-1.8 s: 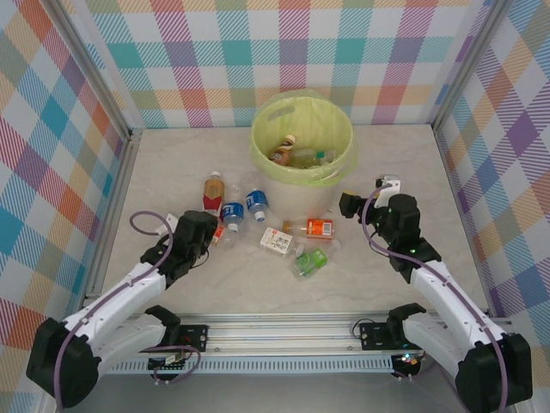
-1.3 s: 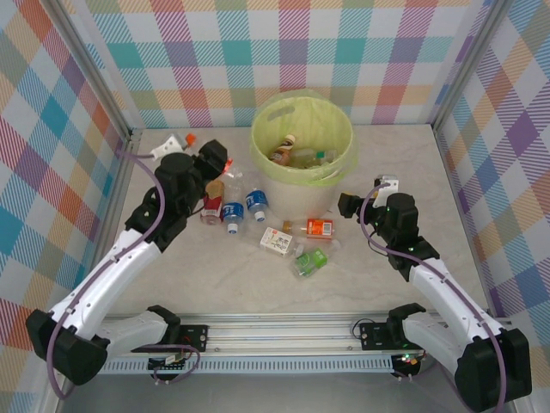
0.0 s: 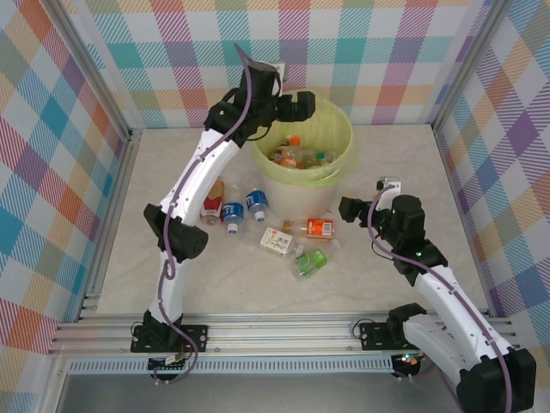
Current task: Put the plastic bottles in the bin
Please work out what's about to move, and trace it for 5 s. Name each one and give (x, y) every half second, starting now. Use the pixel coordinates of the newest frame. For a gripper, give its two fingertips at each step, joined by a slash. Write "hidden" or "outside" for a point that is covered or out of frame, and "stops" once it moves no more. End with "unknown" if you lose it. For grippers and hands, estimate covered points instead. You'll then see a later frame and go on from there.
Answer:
green-label bottle: (314, 260) (314, 260) (314, 260) (314, 260) (314, 260) (318, 258) (332, 261) (343, 270) (353, 259) (360, 215) (342, 152)
robot's left gripper: (277, 101)/(309, 101) (279, 109)/(311, 110) (258, 116)/(291, 115) (240, 163)/(271, 158) (211, 202)/(240, 191) (209, 199)/(238, 186) (208, 198)/(237, 185) (207, 204)/(235, 190) (207, 206)/(234, 192) stops
robot's right gripper: (344, 197)/(373, 196) (341, 209)/(368, 207) (336, 228)/(356, 243) (322, 248)/(345, 265) (308, 247)/(331, 262) (316, 246)/(334, 257) (329, 249)/(350, 260) (333, 262)/(357, 272) (340, 256)/(355, 262) (351, 215)/(367, 217) (335, 149)/(351, 147)

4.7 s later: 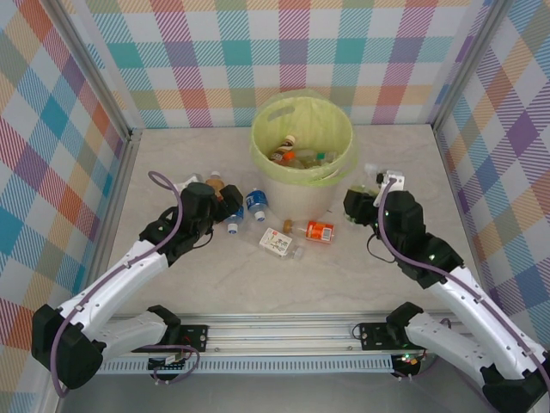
green-label bottle: (362, 194) (333, 131) (304, 124) (308, 155) stops
gold and red label bottle: (212, 199) (212, 199) (212, 199) (212, 199) (212, 199) (209, 200) (206, 200) (206, 195) (207, 182) (214, 133) (244, 97)
robot's left gripper: (207, 209)/(233, 193) (206, 212)/(230, 194) (193, 218)/(216, 198) (187, 213)/(215, 200) (196, 197)/(222, 192) (198, 201)/(217, 198) (197, 206)/(216, 202) (200, 202)/(215, 199) (197, 191)/(212, 187) (205, 141)/(217, 135) (249, 94)/(264, 95)
robot's right gripper: (350, 191)/(366, 193) (320, 128)/(337, 124) (289, 112)/(314, 106) (301, 125)/(334, 115) (326, 152)/(361, 144) (333, 152)/(369, 146) (334, 155)/(370, 149) (334, 156)/(370, 149) (332, 158)/(368, 151) (332, 163)/(368, 157) (337, 165)/(373, 159)

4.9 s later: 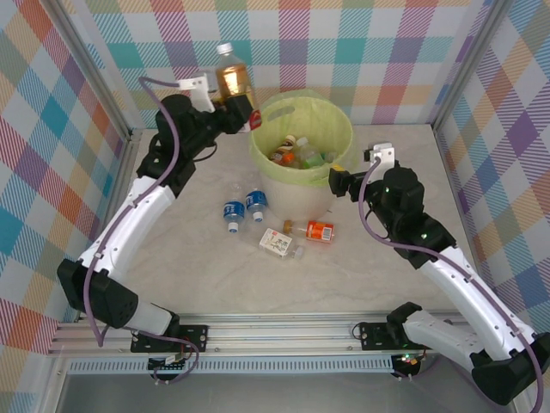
gold and red label bottle: (237, 90) (270, 123) (296, 149) stops
white-label clear bottle: (274, 242) (274, 242) (274, 242) (274, 242) (274, 242) (274, 242) (274, 242) (274, 242) (273, 242) (268, 233) (270, 217)
robot's left gripper: (234, 99)/(248, 97) (275, 105)/(291, 110) (283, 123)/(312, 136) (263, 119)/(295, 133) (218, 141)/(253, 139) (181, 173)/(211, 158) (185, 187)/(211, 169) (187, 191)/(213, 173) (185, 194)/(209, 175) (186, 195)/(210, 176) (192, 198)/(216, 180)
robot's right gripper: (336, 166)/(372, 159) (349, 168)/(385, 163) (352, 170)/(388, 167) (345, 173)/(381, 170) (340, 177)/(375, 172) (307, 221)/(330, 203) (282, 249)/(300, 228) (265, 250)/(281, 229) (259, 256)/(272, 234) (263, 247)/(272, 230) (262, 220)/(274, 201)

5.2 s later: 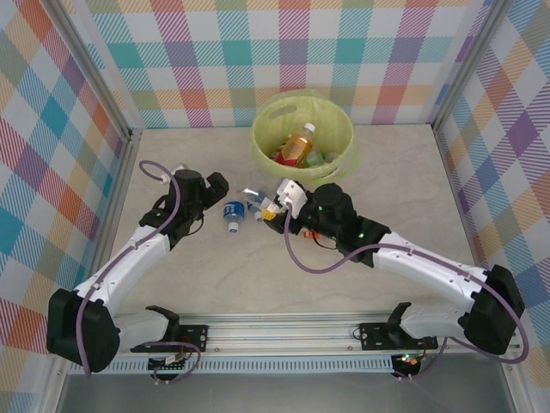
white-label clear bottle: (273, 209) (292, 163) (311, 117) (319, 148) (322, 146) stops
blue-label water bottle A: (234, 207) (234, 207) (234, 207) (234, 207) (234, 207) (234, 206) (235, 204) (247, 160) (260, 116) (268, 110) (272, 129)
robot's left gripper: (194, 199)/(218, 181) (201, 200)/(226, 184) (204, 208)/(230, 194) (207, 207)/(234, 194) (218, 205)/(241, 199) (225, 197)/(242, 194) (225, 197)/(239, 194) (217, 199)/(231, 196) (223, 105)/(237, 102) (271, 100)/(285, 102) (265, 107)/(292, 116)
robot's right gripper: (264, 211)/(277, 190) (281, 135)/(301, 115) (298, 111)/(319, 102) (310, 117)/(344, 109) (313, 138)/(347, 127) (326, 159)/(360, 147) (328, 200)/(358, 182) (323, 211)/(351, 190) (320, 213)/(346, 192) (329, 207)/(359, 191) (327, 208)/(357, 192)

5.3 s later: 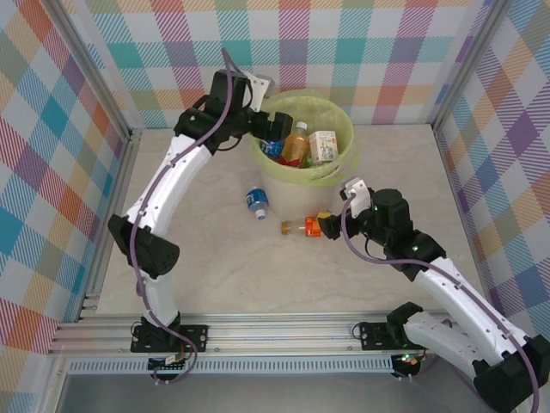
orange-label bottle with gold cap: (308, 227) (308, 227) (308, 227) (302, 230) (294, 236) (290, 233) (288, 226) (287, 210) (291, 172) (293, 142) (283, 152)
robot's left gripper: (258, 113)/(288, 123) (238, 112)/(271, 119) (198, 158)/(230, 149) (178, 187)/(203, 168) (189, 189)/(214, 172) (192, 190)/(216, 173) (194, 192)/(218, 175) (196, 194)/(220, 177) stops
robot's right gripper: (321, 214)/(348, 195) (310, 234)/(329, 209) (314, 245)/(328, 218) (309, 251)/(316, 224) (301, 256)/(307, 230) (290, 257)/(294, 240) (291, 248)/(296, 232) (283, 218)/(290, 199) (294, 135)/(308, 118) (288, 153)/(306, 133) (293, 153)/(306, 140)

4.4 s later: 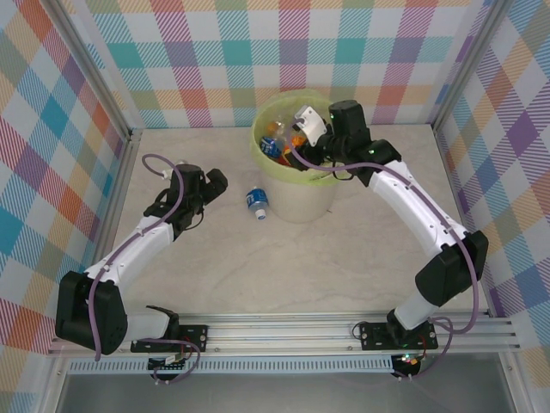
orange-label bottle with gold cap: (295, 140) (284, 152) (277, 151) (277, 151) (280, 148) stops
blue-label water bottle B: (255, 194) (255, 194) (255, 194) (255, 194) (253, 197) (247, 202) (235, 171) (240, 121) (272, 132) (303, 143) (322, 149)
robot's left gripper: (193, 196)/(217, 178) (194, 197)/(218, 179) (211, 205)/(234, 189) (228, 204)/(251, 192) (239, 192)/(261, 183) (240, 198)/(258, 192) (219, 173)/(236, 169) (250, 75)/(269, 85) (323, 112)/(331, 131) (329, 115)/(339, 151) (310, 82)/(335, 112)
robot's right gripper: (288, 151)/(305, 132) (293, 151)/(307, 137) (290, 157)/(303, 145) (281, 153)/(294, 143) (289, 158)/(315, 140) (325, 166)/(358, 154) (346, 167)/(383, 161) (360, 168)/(398, 168) (369, 175)/(406, 179) stops

